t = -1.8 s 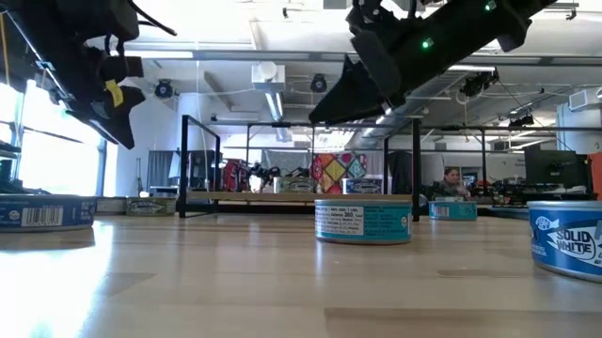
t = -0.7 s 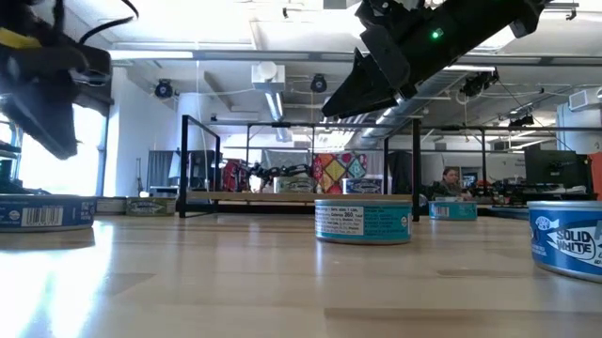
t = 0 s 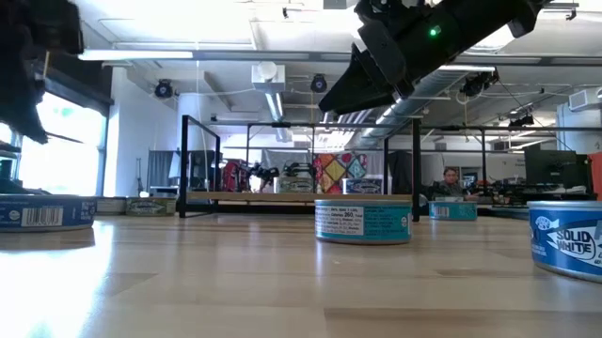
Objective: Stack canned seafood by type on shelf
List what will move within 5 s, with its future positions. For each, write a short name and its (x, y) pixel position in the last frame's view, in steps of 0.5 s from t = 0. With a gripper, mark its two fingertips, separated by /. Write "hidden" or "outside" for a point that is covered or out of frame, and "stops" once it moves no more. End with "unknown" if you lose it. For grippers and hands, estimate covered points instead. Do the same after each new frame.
teal yellowfin tuna can: hidden hidden hidden hidden hidden hidden hidden hidden (2, 230) (29, 225) (73, 217)
robot's left gripper: (54, 139)/(46, 123) (137, 103)/(107, 88) outside (108, 48)/(96, 41) (125, 126)/(113, 123) (116, 122)/(104, 118) (124, 123)/(113, 120) outside outside (122, 164)/(122, 164) (78, 145)/(67, 145)
robot's right gripper: (322, 107)/(336, 111) (316, 98)/(331, 104) (316, 97)/(330, 103) (318, 100)/(331, 106) (319, 101)/(332, 109) (419, 123)/(412, 128) (438, 130)/(438, 131) (408, 117)/(413, 117) (408, 120)/(411, 118) (411, 122)/(415, 123) (407, 120)/(412, 121)

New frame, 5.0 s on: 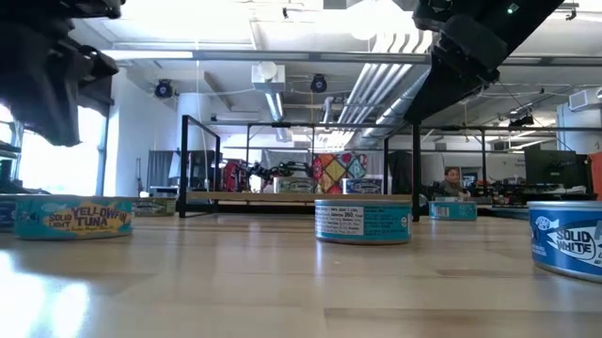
teal yellowfin tuna can: (73, 217) (90, 216) (110, 214) (199, 140) (250, 157) (254, 171) (250, 178) (246, 184) (255, 183) (246, 183) (243, 183)
robot's left gripper: (78, 145)/(67, 145) (82, 214)/(53, 232) (97, 188)/(96, 188) (190, 111)/(190, 111) (252, 150)/(252, 150) (243, 160)/(241, 162) (270, 158)/(271, 161) (265, 174)/(266, 177) (251, 171)/(251, 171) (243, 171)/(243, 171) (237, 170)/(237, 171)
robot's right gripper: (407, 120)/(412, 121) (407, 137)/(411, 133) (404, 135)/(409, 130) (404, 135)/(409, 130) (403, 134)/(408, 129) stops

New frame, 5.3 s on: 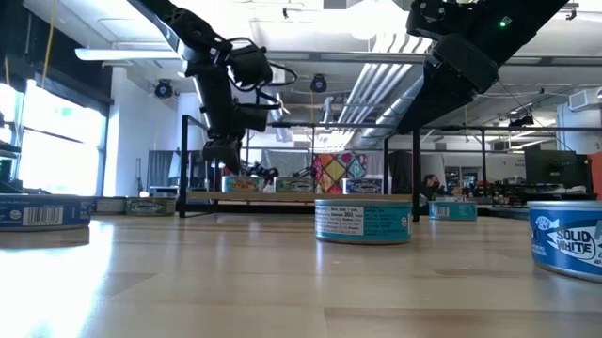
robot's left gripper: (237, 166)/(235, 170) (298, 147)/(299, 149) (298, 176)/(298, 176) (309, 161)/(309, 161) (305, 175)/(305, 175) (286, 179)/(286, 179) (293, 181)/(293, 181) (294, 145)/(294, 145) (267, 121)/(267, 121) (271, 109)/(271, 109) (273, 105)/(273, 105)
robot's right gripper: (400, 131)/(405, 128) (394, 127)/(400, 124) (392, 126)/(398, 123) (392, 126)/(398, 124) (392, 126)/(399, 124) (392, 126)/(399, 124) (387, 122)/(398, 118) (360, 115)/(374, 119) (344, 95)/(359, 105) (322, 91)/(337, 94) (349, 160)/(353, 157)

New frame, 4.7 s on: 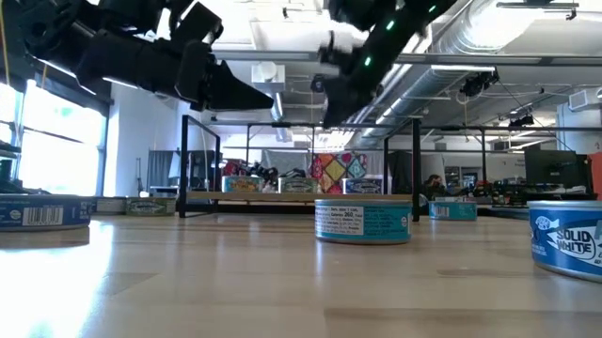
teal yellowfin tuna can: (243, 185) (243, 185) (245, 185) (245, 185) (248, 185) (254, 185) stops
pale green seafood can: (298, 186) (298, 186) (300, 186) (300, 186) (303, 186) (309, 186) stops
black-framed wooden shelf: (299, 180) (299, 180) (301, 180) (301, 180) (306, 180) (313, 180) stops
robot's left gripper: (272, 105)/(272, 105) (273, 106)/(273, 106) (272, 105)/(272, 105) (272, 105)/(272, 105) (271, 110)/(271, 110) (270, 111)/(270, 111) (262, 108)/(262, 108) (248, 115)/(248, 115) (241, 100)/(241, 100) (192, 74)/(192, 74) (172, 114)/(177, 115)
robot's right gripper: (325, 130)/(336, 126) (356, 175)/(357, 174) (351, 181)/(351, 181) (353, 168)/(353, 168) (357, 179)/(357, 179) (370, 176)/(370, 175) (312, 165)/(312, 165) (322, 180)/(322, 180) (310, 140)/(310, 140) (353, 84)/(353, 84) (459, 128)/(460, 129)

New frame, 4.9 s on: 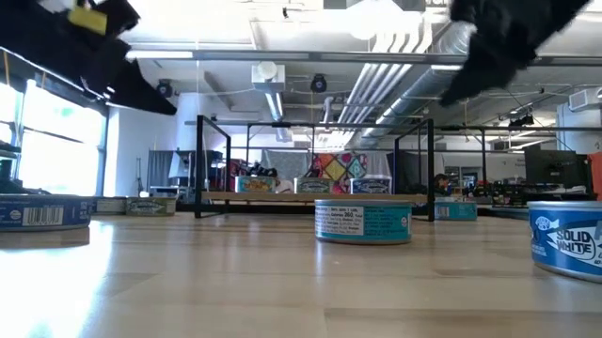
robot's left gripper: (173, 110)/(176, 111) (164, 139)/(177, 141) (187, 134)/(199, 135) (191, 138)/(203, 140) (186, 129)/(198, 132) (174, 113)/(186, 118) (184, 84)/(189, 85) (186, 85)/(179, 83) (228, 59)/(221, 56) (241, 50)/(237, 49) (198, 89)/(192, 92)
robot's right gripper: (442, 106)/(442, 107) (449, 139)/(463, 138) (421, 135)/(435, 133) (408, 132)/(421, 132) (411, 124)/(425, 125) (416, 100)/(431, 105) (408, 83)/(417, 97) (385, 84)/(379, 99) (362, 112)/(364, 125) (337, 53)/(332, 73) (331, 58)/(329, 78)

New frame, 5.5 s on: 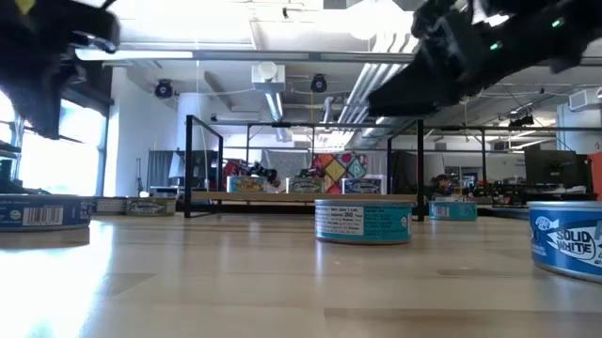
dark blue can with barcode: (39, 213) (39, 213) (103, 213) (118, 214) (123, 214) (123, 214) (123, 214) (128, 214) (170, 216) (223, 216) (255, 216)
robot's left gripper: (54, 137)/(45, 136) (49, 194)/(45, 195) (161, 141)/(158, 140) (141, 195)/(141, 195) (207, 131)/(207, 131) (189, 202)/(189, 202) (191, 161)/(191, 161) (66, 214)/(66, 214) (164, 136)/(164, 136) (133, 210)/(133, 210) (217, 142)/(217, 142)
robot's right gripper: (369, 101)/(369, 112) (381, 122)/(385, 131) (375, 128)/(380, 137) (374, 127)/(380, 136) (375, 129)/(381, 137) (375, 129)/(381, 137) (375, 129)/(381, 137) stops

